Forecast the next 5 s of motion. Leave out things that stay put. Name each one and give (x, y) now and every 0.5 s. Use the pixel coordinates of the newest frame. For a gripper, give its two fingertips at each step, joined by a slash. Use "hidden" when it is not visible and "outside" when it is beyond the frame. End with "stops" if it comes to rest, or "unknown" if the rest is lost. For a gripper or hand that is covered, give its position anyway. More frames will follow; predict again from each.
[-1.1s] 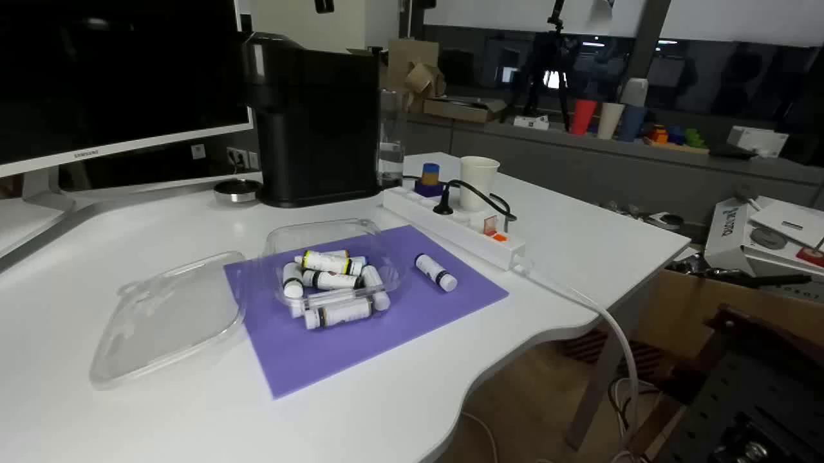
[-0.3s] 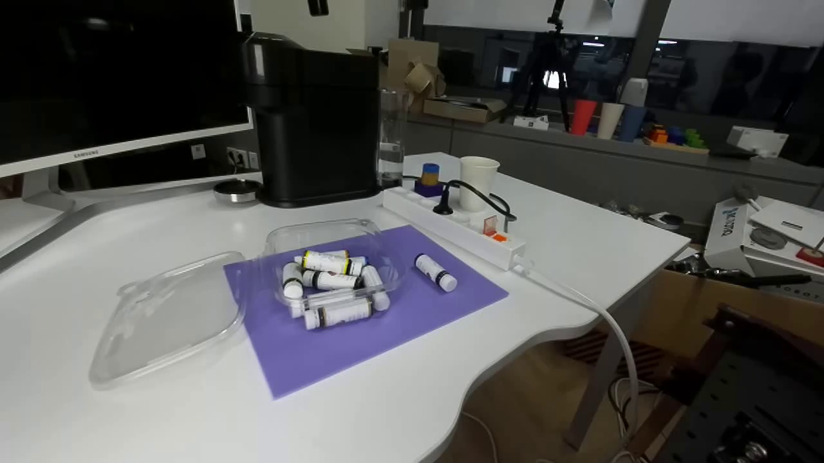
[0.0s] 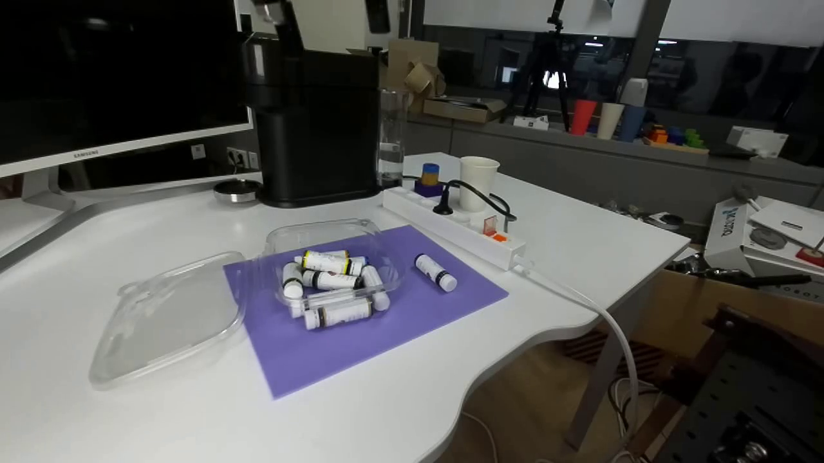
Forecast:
clear plastic container lid: (171, 318) (171, 318) (171, 318) (171, 318) (171, 318) (171, 318) (171, 318) (171, 317) (161, 304) (188, 271) (215, 238)
black robot gripper: (294, 51)/(380, 31) (253, 181)/(311, 129) (250, 235)/(287, 174) (251, 262)/(277, 192) (262, 313)/(264, 233) (258, 343)/(248, 261) (240, 357)/(232, 274) (215, 358)/(211, 277) (188, 342)/(191, 264) (202, 290)/(219, 216) (217, 239)/(247, 168)

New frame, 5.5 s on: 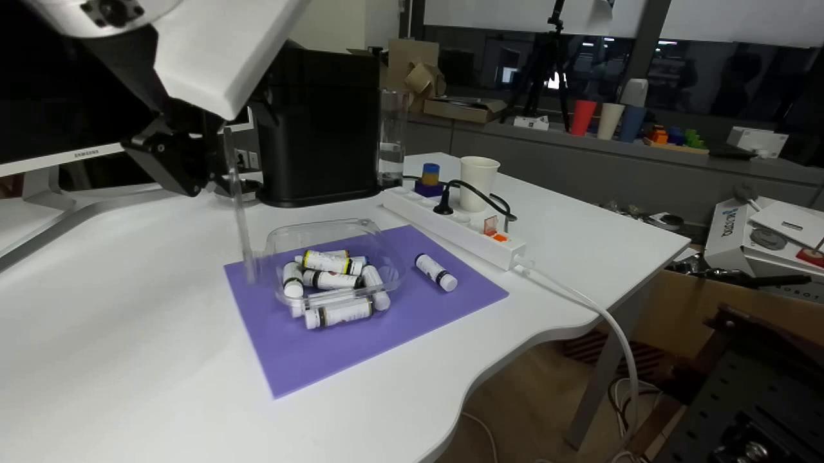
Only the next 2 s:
clear plastic container lid: (241, 207) (269, 206) (290, 218) (308, 237) (322, 251)
black robot gripper: (230, 190)/(273, 123) (263, 161)/(339, 126) (295, 156)/(380, 135) (326, 163)/(409, 147) (349, 168)/(430, 156)

